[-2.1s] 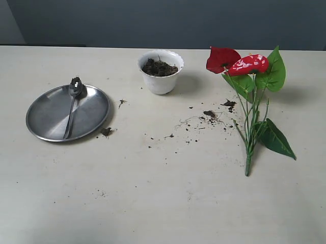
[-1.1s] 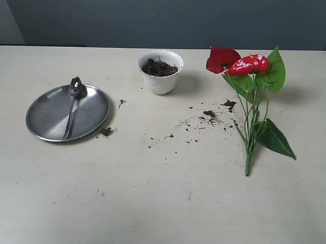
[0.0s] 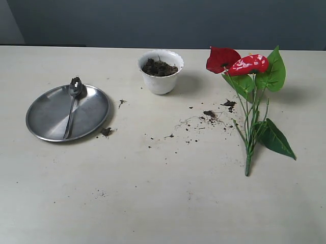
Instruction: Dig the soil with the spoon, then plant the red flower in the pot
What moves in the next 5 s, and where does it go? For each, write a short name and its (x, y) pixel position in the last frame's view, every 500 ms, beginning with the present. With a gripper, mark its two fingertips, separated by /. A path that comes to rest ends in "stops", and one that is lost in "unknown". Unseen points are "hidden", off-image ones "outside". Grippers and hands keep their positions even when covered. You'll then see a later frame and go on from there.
black robot gripper: outside (0, 98)/(11, 97) (6, 99)/(40, 98) (39, 99)/(66, 100) (56, 107)/(80, 106) (61, 107)/(83, 107) (63, 107)/(84, 107) (62, 108)/(83, 108) (60, 109)/(81, 109) stops

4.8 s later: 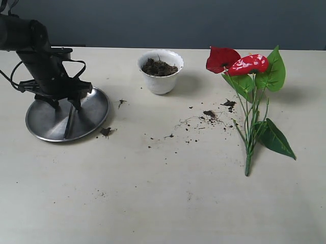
metal spoon: (72, 105) (71, 105) (64, 101) (51, 75) (54, 38) (57, 1) (87, 0) (127, 5) (142, 8) stops
black robot gripper: (58, 109)/(79, 109) (61, 109)/(79, 109) (64, 104)/(68, 105) (53, 82)/(58, 83) outside outside outside (141, 9)/(145, 10) (144, 10)/(148, 11) stops

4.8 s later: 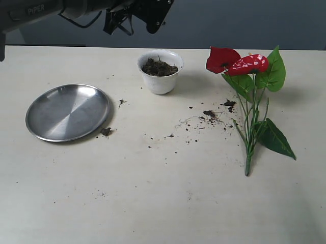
metal spoon: (145, 8) (144, 8) (145, 12) (147, 18) (149, 24) (152, 30) (152, 35) (151, 39) (148, 40) (150, 39) (152, 38)
black robot gripper: (146, 10)/(150, 11) (145, 11)/(149, 12) (146, 16)/(150, 16) (148, 24)/(152, 24) (150, 30)/(154, 30) (153, 36)/(157, 36) (152, 43)/(156, 43) (151, 48)/(155, 48) (149, 48)/(153, 48) (150, 47)/(154, 47) (151, 46)/(155, 46)

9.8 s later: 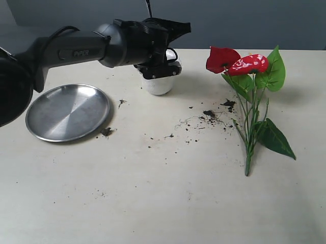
metal spoon: (154, 33) (150, 37) (149, 35) (125, 26) (81, 32) (69, 59) (56, 86) (74, 66) (75, 68) (68, 82) (67, 100)
black robot gripper: (154, 41)/(158, 41) (150, 45)/(154, 45) (149, 44)/(153, 44) (127, 33)/(131, 33) (85, 36)/(89, 37) (70, 63)/(75, 64) (56, 91)/(61, 92) (77, 67)/(81, 69) (78, 69)/(83, 72) (68, 85)/(73, 87) (65, 104)/(70, 105)

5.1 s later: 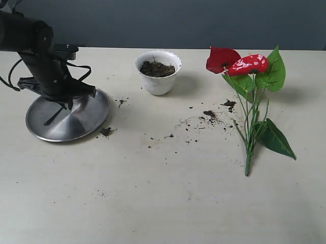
metal spoon: (68, 103) (69, 87) (72, 93) (71, 92) (64, 91) (66, 98) (67, 103) (68, 105) stops
black robot gripper: (65, 108)/(70, 109) (68, 91)/(73, 91) (67, 99)/(71, 99) (66, 99)/(71, 99) (60, 97)/(64, 98) (61, 104)/(66, 105) (62, 108)/(67, 108) (63, 110)/(68, 110) (58, 98)/(73, 97) (20, 67)/(39, 63) outside

